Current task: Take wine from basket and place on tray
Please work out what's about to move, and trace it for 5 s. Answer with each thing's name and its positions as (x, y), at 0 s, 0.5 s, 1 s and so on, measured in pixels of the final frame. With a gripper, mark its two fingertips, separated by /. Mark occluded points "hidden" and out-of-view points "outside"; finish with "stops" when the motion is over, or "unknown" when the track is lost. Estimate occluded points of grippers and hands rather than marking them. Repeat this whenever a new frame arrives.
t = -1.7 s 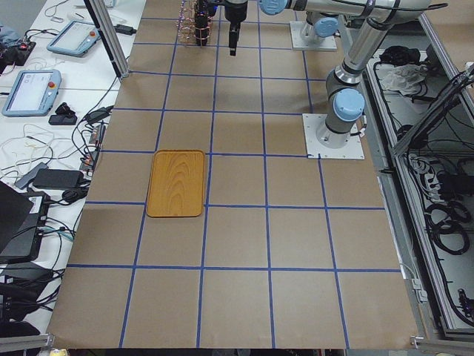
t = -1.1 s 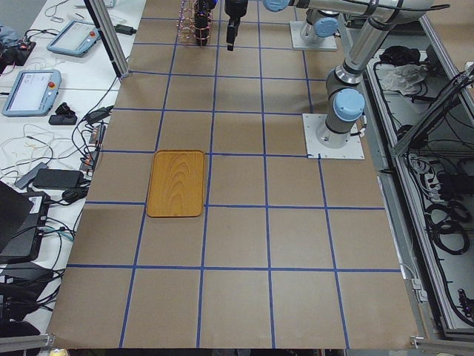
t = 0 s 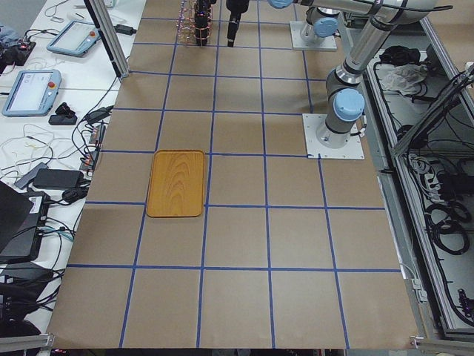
robot's left gripper: (231, 47)/(234, 33) (227, 45)/(230, 31) (225, 40)/(228, 27) (227, 40)/(230, 26) (227, 39)/(230, 25) (228, 40)/(231, 26) (224, 41)/(226, 26) (223, 40)/(224, 24) (225, 43)/(227, 27) stops
robot's right gripper: outside outside outside outside outside outside outside stops

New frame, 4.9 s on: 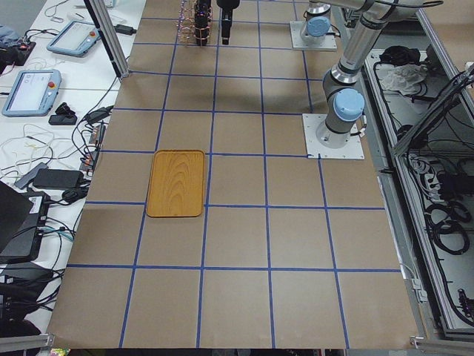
dark wine bottle: (202, 21) (202, 21) (202, 21) (204, 17) (206, 13) (208, 8) (211, 7) (215, 6) (219, 6) (220, 18) (219, 38)
robot's right gripper: (200, 1)/outside outside outside outside outside outside outside outside outside outside (215, 17)/(217, 14)

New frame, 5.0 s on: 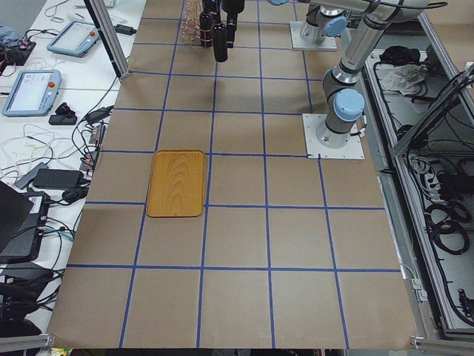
dark wine bottle: (219, 39) (226, 53) (232, 66) (236, 73) stops
robot's left gripper: (230, 48)/(232, 32) (229, 49)/(231, 33) (229, 48)/(230, 33) (229, 48)/(230, 33) (230, 48)/(232, 32) (231, 47)/(232, 31) (234, 46)/(232, 30) (241, 45)/(239, 31) (241, 49)/(239, 35) (239, 53)/(237, 39) (239, 58)/(236, 43)
robot's right gripper: (216, 19)/(217, 16) (221, 38)/(223, 35) (228, 53)/(230, 49) (234, 57)/(236, 53) (230, 52)/(234, 43) (218, 36)/(223, 25) (206, 10)/outside (204, 1)/outside outside (215, 3)/outside outside

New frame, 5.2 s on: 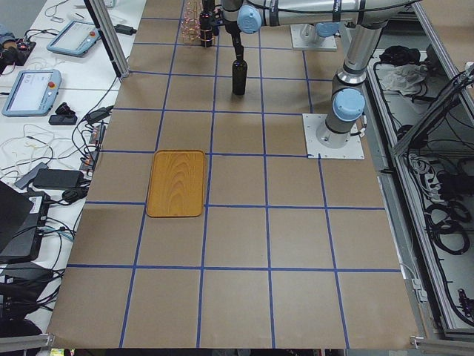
dark wine bottle: (239, 74) (239, 74) (239, 74) (239, 74) (239, 74) (239, 74) (239, 74) (239, 74) (238, 73) (235, 70) (217, 70)
robot's left gripper: (240, 58)/(237, 44) (242, 60)/(239, 46) (241, 60)/(238, 47) (239, 60)/(237, 48) (239, 60)/(237, 48) (240, 60)/(237, 49) (241, 60)/(238, 50) (241, 60)/(239, 52) (242, 60)/(240, 55) (235, 55)/(234, 50) (219, 55)/(218, 50)

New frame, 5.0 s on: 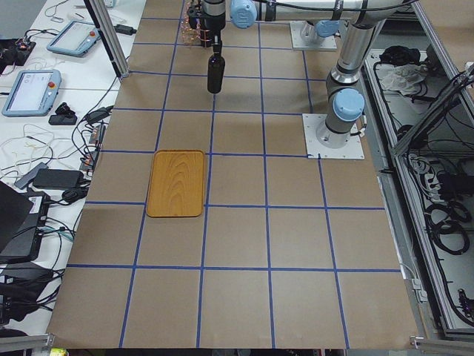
dark wine bottle: (216, 70) (205, 99) (194, 128) (186, 151) (185, 156) stops
robot's left gripper: (217, 57)/(217, 52) (203, 86)/(203, 80) (192, 120)/(192, 113) (184, 140)/(184, 133) (184, 144)/(184, 137) (183, 145)/(184, 138) (184, 150)/(185, 132) (184, 136)/(185, 116) (195, 82)/(197, 65) (213, 44)/(215, 29) (221, 39)/(222, 24)

